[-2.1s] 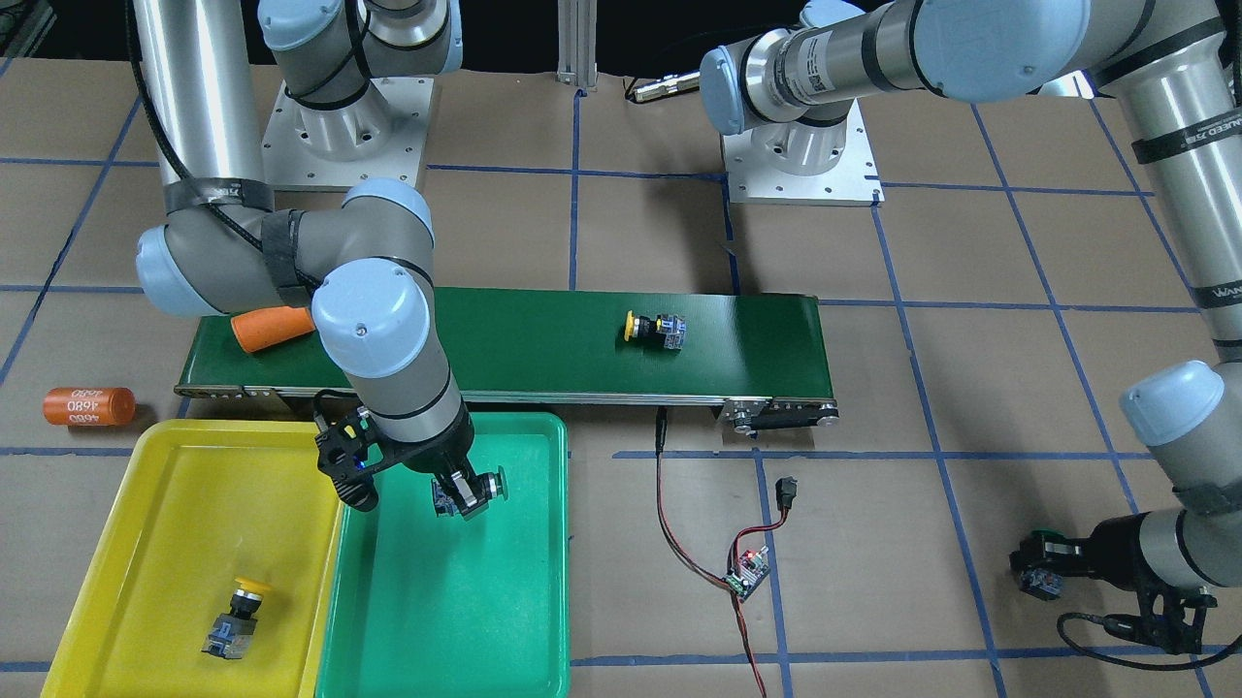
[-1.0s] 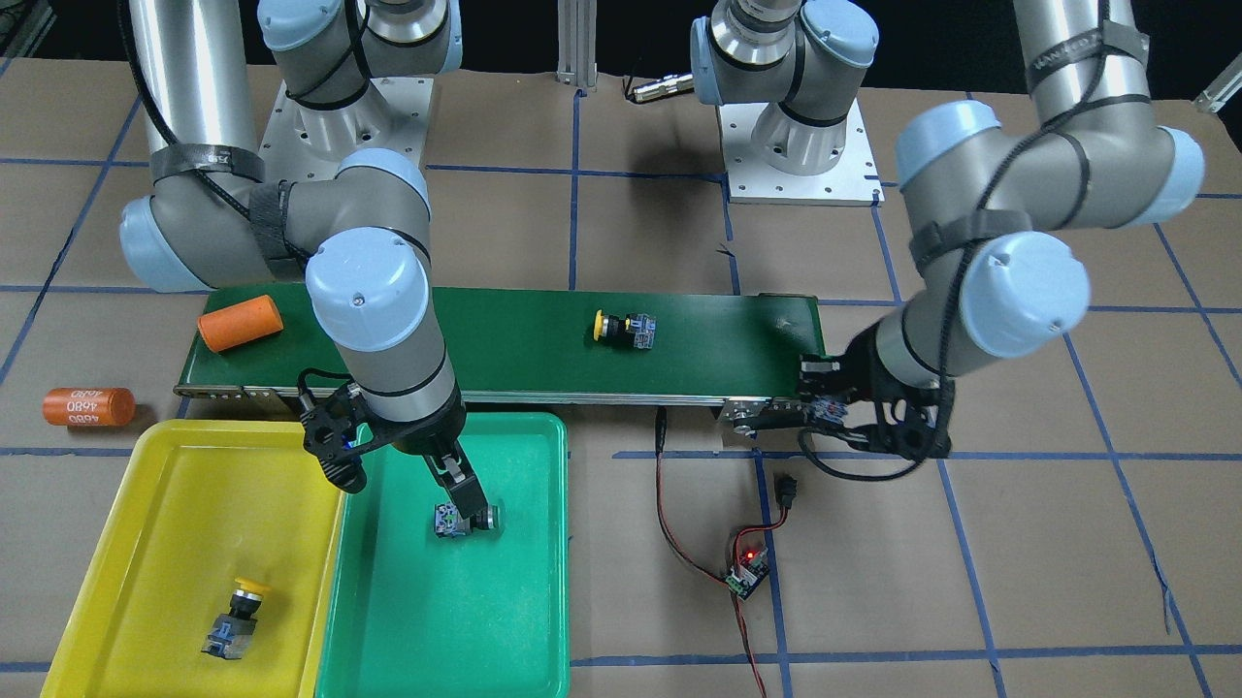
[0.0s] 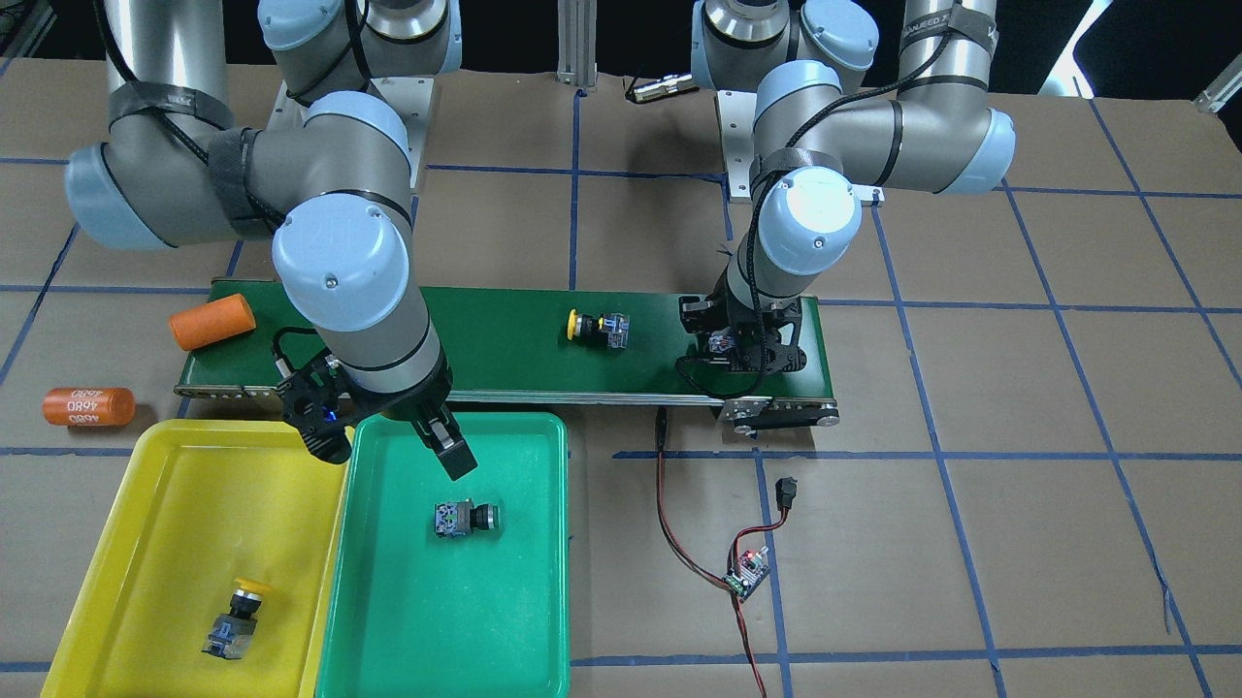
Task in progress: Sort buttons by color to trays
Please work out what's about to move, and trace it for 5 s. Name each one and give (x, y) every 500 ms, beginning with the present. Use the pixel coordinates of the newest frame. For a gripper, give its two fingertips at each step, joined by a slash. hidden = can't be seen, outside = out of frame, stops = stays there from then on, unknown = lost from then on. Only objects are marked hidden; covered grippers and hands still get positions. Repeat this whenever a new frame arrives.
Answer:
yellow push button: (598, 330) (584, 330) (570, 328) (557, 328) (543, 328) (531, 328) (517, 327) (503, 326) (490, 327) (476, 329) (462, 333)
green push button: (720, 339) (699, 338) (685, 335) (672, 334) (660, 334) (646, 334) (632, 334) (619, 334) (606, 333) (592, 332) (577, 332)
plain orange cylinder: (212, 322) (196, 320) (169, 333) (137, 354) (106, 375) stops
robot's left gripper: (736, 332)/(704, 332) (776, 337)/(704, 339) (838, 300)/(754, 295) (855, 275)/(767, 269) (932, 286)/(844, 288) (929, 267)/(841, 269) (923, 268)/(836, 269) (925, 249)/(839, 251) (924, 259)/(837, 262) (915, 252)/(826, 254) (918, 252)/(828, 253)
robot's right gripper: (455, 462)/(417, 399) (438, 417)/(400, 352) (442, 407)/(408, 339) (450, 402)/(424, 332) (460, 357)/(436, 292) (481, 350)/(456, 291) (496, 328)/(472, 269) (505, 328)/(484, 268) (508, 345)/(489, 287) (503, 338)/(485, 284) (495, 335)/(489, 315)

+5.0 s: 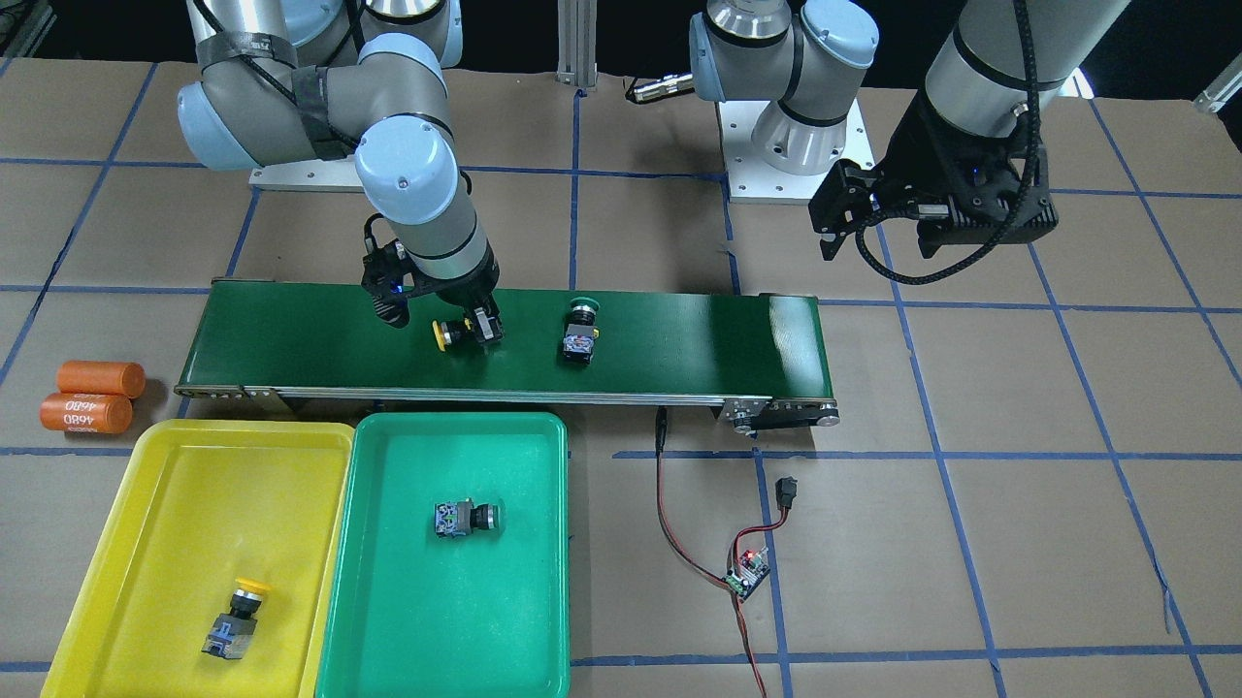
yellow push button: (464, 332) (436, 361) (327, 452) (274, 513) (243, 556) stops
green push button: (578, 332) (564, 332) (552, 330) (537, 330) (522, 330) (510, 330) (499, 329) (487, 328) (474, 329) (461, 331) (447, 333)
robot's right gripper: (496, 334)/(489, 314) (477, 360)/(469, 340) (374, 444)/(364, 423) (285, 522)/(272, 502) (262, 540)/(239, 500) (268, 522)/(226, 469) (389, 401)/(320, 364) (487, 363)/(411, 345) (486, 367)/(416, 347) (481, 353)/(414, 332) (472, 350)/(424, 332)

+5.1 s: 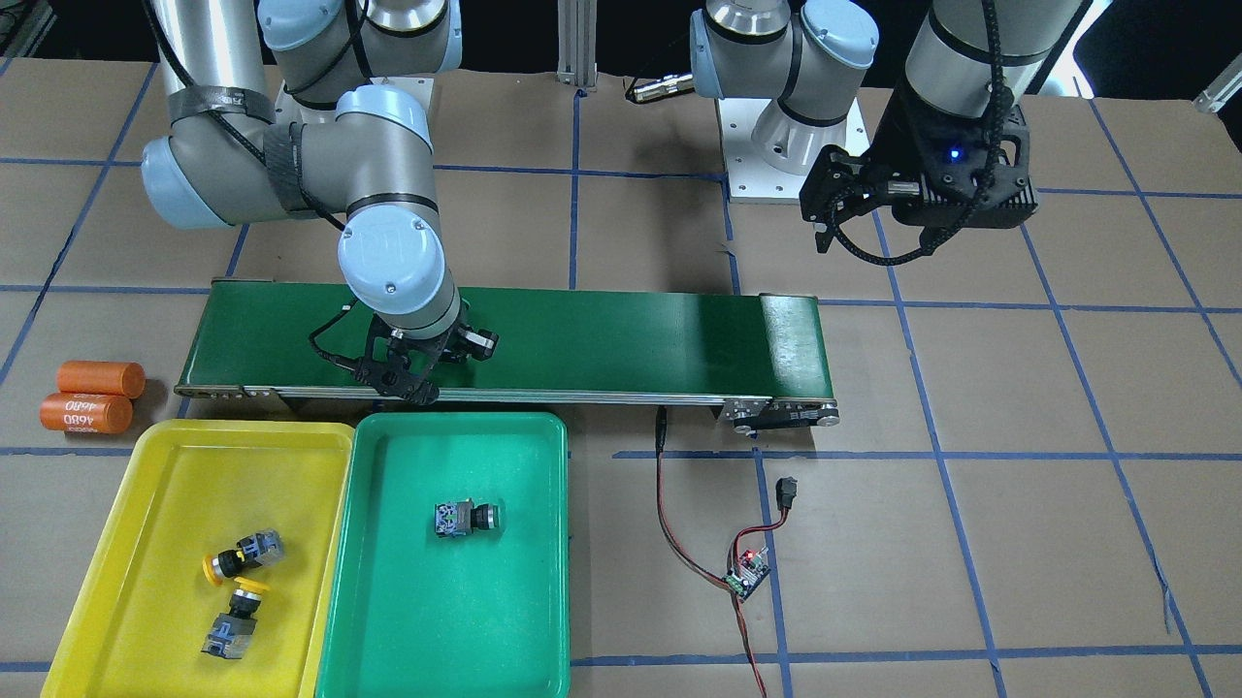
green push button: (444, 334) (441, 349) (440, 394) (439, 443) (439, 491) (443, 506) stops
robot's right gripper: (466, 350)/(431, 337) (462, 360)/(432, 348) (462, 407)/(428, 397) (447, 439)/(410, 431) (451, 434)/(373, 416) (443, 375)/(361, 361) (426, 276)/(340, 273) (345, 255)/(260, 248) (360, 216)/(274, 210) (371, 209)/(284, 204) (355, 204)/(264, 199)

